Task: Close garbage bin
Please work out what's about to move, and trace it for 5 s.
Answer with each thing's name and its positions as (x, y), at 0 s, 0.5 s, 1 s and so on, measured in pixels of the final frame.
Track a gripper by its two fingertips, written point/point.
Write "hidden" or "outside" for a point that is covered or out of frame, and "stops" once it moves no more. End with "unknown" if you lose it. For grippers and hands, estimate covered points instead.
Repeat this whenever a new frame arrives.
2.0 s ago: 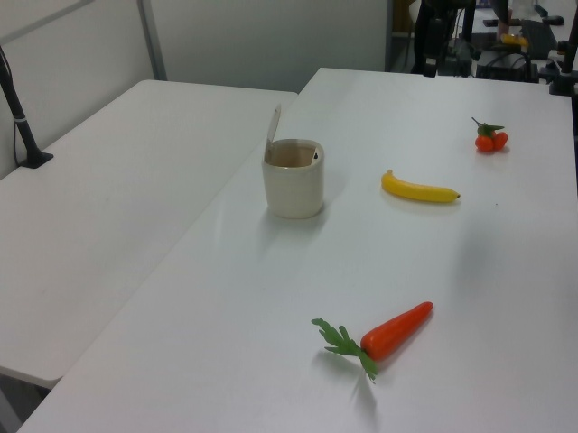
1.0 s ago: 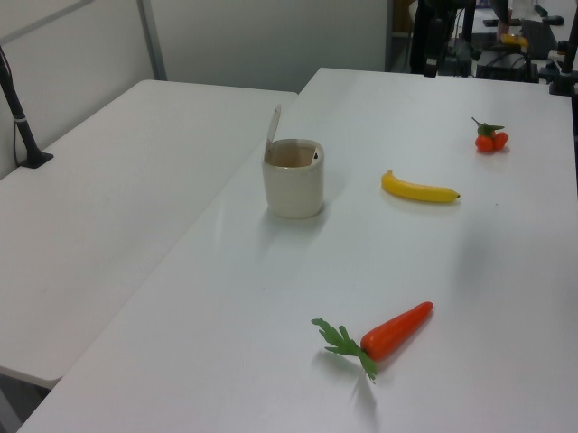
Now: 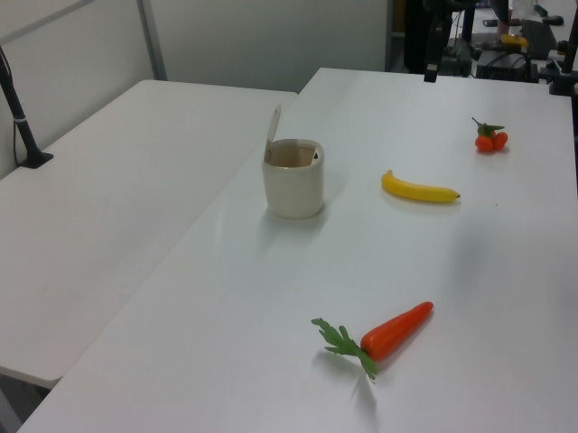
gripper: (433, 70)/(429, 81) (426, 75)/(425, 78) (424, 79)/(424, 79) (389, 74)/(389, 74) (350, 61)/(350, 61) (317, 71)/(317, 71) (285, 71)/(285, 71) (271, 86)/(271, 86) (266, 97)/(266, 97) (267, 102)/(267, 102) (273, 107)/(273, 108)

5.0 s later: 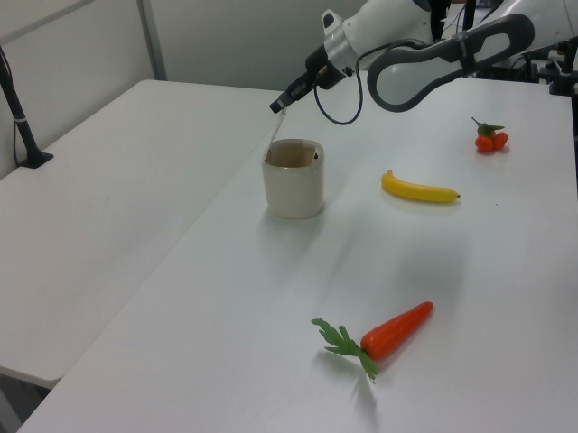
gripper: (274, 109)/(274, 109) (293, 111)/(293, 111) (306, 133)/(306, 133) (315, 146)/(314, 146) stops

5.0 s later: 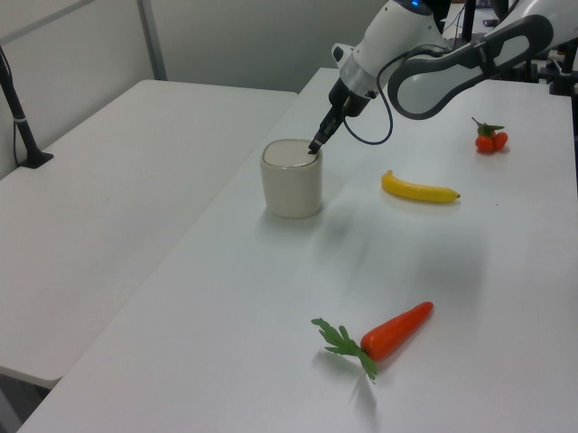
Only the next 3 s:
gripper: (313, 148)/(313, 148) (309, 150)/(308, 150) (308, 143)/(308, 143) (340, 114)/(336, 119) (404, 80)/(393, 96) (449, 57)/(440, 71) (444, 60)/(435, 74)

